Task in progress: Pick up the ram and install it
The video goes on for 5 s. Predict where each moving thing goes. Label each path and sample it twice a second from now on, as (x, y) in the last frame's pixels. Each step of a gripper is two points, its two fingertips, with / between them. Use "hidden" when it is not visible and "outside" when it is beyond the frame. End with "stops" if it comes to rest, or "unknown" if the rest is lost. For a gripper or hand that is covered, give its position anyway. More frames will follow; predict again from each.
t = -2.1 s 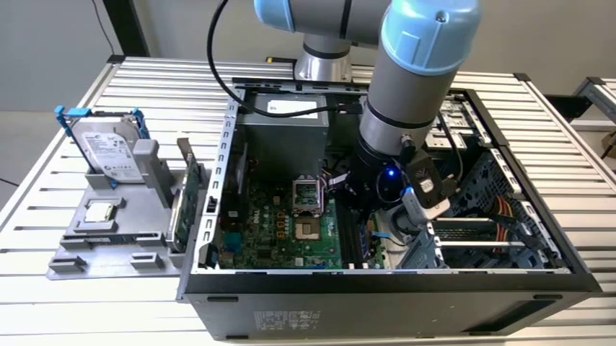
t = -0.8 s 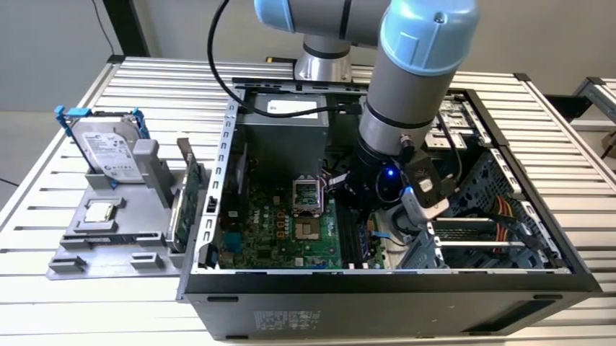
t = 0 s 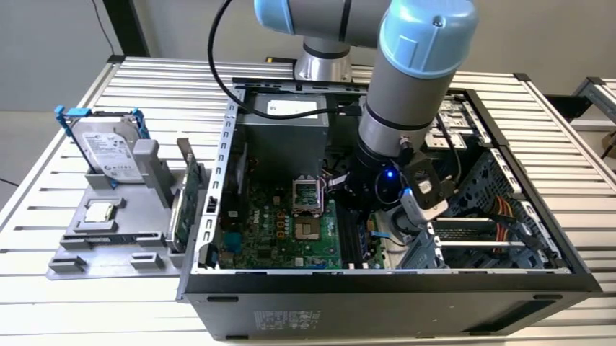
gripper: (360, 220)/(360, 220) (360, 221)/(360, 221) (360, 222)/(360, 222) (360, 222)/(360, 222) (360, 222)/(360, 222) (359, 222)/(359, 222) (359, 222)/(359, 222) (359, 222)/(359, 222) (368, 221)/(352, 221) (387, 217)/(335, 217) (390, 211)/(336, 211)

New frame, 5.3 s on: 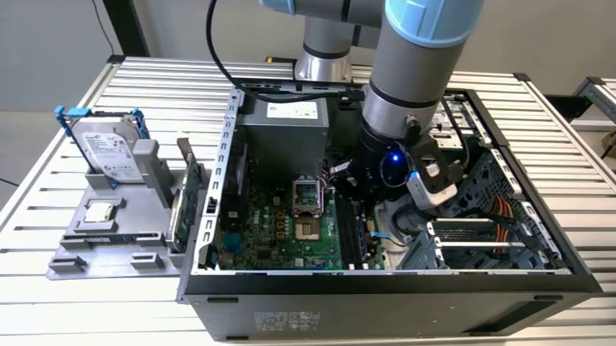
gripper: (392, 207)/(337, 207) (363, 212)/(363, 212) stops

